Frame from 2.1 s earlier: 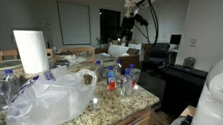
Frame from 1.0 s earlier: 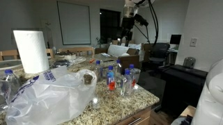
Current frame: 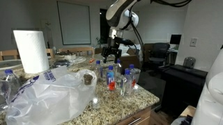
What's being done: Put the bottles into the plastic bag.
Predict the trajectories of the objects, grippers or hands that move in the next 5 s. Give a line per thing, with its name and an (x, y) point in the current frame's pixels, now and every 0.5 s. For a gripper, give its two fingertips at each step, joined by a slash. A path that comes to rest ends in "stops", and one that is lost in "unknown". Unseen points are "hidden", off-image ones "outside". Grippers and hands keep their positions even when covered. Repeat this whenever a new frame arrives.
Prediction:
clear Fiji water bottle: (111, 78) (111, 78) (112, 78) (111, 75) (100, 69) (82, 71) (70, 81) (62, 91) (59, 99) (62, 103) (63, 103)
white plastic bag: (52, 97) (52, 97) (52, 97) (52, 97) (52, 97) (52, 97) (51, 97) (49, 98) (45, 100) stops
gripper: (115, 63)/(105, 63) (116, 71)/(107, 72) (114, 69)/(110, 70) (115, 69)/(111, 69) (106, 59)/(102, 58) (89, 63)/(85, 61) (77, 75)/(73, 72) (72, 80)/(68, 78) (70, 86)/(65, 84) (71, 85)/(62, 79) (67, 75)/(56, 68)

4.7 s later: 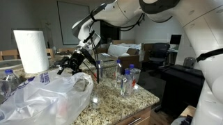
clear Fiji water bottle: (98, 71) (98, 71) (98, 71) (98, 71) (98, 71) (99, 71) (100, 71) (100, 71) (97, 72) (87, 74) (71, 81)
gripper: (70, 82)/(59, 75) (68, 71)/(57, 64) (88, 57)/(79, 52) (107, 57)/(100, 56) (104, 61)/(96, 63) (103, 62)/(95, 64) (98, 62)/(93, 63) (101, 61)/(98, 62) (101, 55)/(98, 55) (97, 54)/(94, 52) (80, 71)/(77, 68)

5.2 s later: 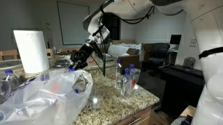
clear Fiji water bottle: (63, 85) (55, 101) (55, 103) (57, 104) stops
clear Fiji water bottle: (118, 71) (118, 71) (118, 71) (118, 71) (118, 71) (118, 71) (118, 71) (118, 70) (118, 70) (117, 68) (115, 65)
gripper: (74, 72)/(70, 69) (62, 80)/(56, 75) (74, 64)/(65, 55) (98, 44)/(90, 36) (114, 48)/(107, 45) (123, 58)/(114, 59) (125, 62)/(119, 63) (121, 65)/(118, 66) (125, 63)/(117, 64) (123, 61)/(116, 62) (121, 62)/(118, 62)

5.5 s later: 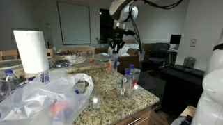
clear Fiji water bottle: (57, 104) (57, 104) (57, 104) (55, 105) (52, 106) (53, 106) stops
clear Fiji water bottle: (113, 62) (94, 56) (69, 77) (44, 93) (23, 103) (28, 104) (32, 104) (35, 105) stops
gripper: (117, 54)/(114, 54) (102, 46)/(99, 44) (82, 68)/(79, 66) (64, 83)/(60, 80) (60, 78)/(54, 70) (78, 64)/(70, 53) (100, 51)/(92, 42) (115, 49)/(106, 44) (129, 64)/(119, 63) (134, 67)/(122, 67) (137, 67)/(125, 69)

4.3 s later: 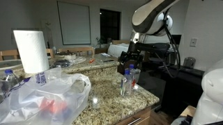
clear Fiji water bottle: (126, 83) (126, 83) (126, 83) (126, 83) (126, 84) (126, 84) (126, 84) (126, 83) (126, 81) (108, 77) (84, 73)
gripper: (134, 69)/(123, 69) (137, 65)/(124, 67) (135, 69)/(122, 70) (129, 71)/(116, 71) (127, 74)/(120, 74) (127, 71)/(120, 71) (133, 72)/(120, 72) (133, 74)/(125, 75) (132, 73)/(127, 74) (118, 57)/(113, 57) (92, 58)/(88, 57)

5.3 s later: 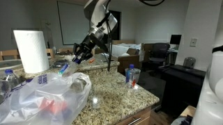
clear Fiji water bottle: (62, 106) (62, 106) (61, 107) (60, 109) (58, 111) (56, 111) stops
clear Fiji water bottle: (54, 107) (54, 107) (53, 107) (53, 108) (52, 109) (51, 108) (49, 108) stops
clear Fiji water bottle: (35, 105) (35, 105) (35, 106) (35, 108) (35, 109) stops
clear Fiji water bottle: (67, 71) (64, 72) (67, 68) (66, 72) (62, 78) (53, 82) (42, 90) (41, 96) stops
gripper: (78, 64)/(73, 62) (71, 73)/(67, 70) (84, 60)/(81, 55) (79, 70)/(77, 64) (80, 72)/(77, 68) (66, 77)/(62, 73) (58, 81)/(52, 77) (65, 72)/(54, 65) (88, 59)/(77, 54) (117, 46)/(108, 45) (135, 55)/(123, 55)

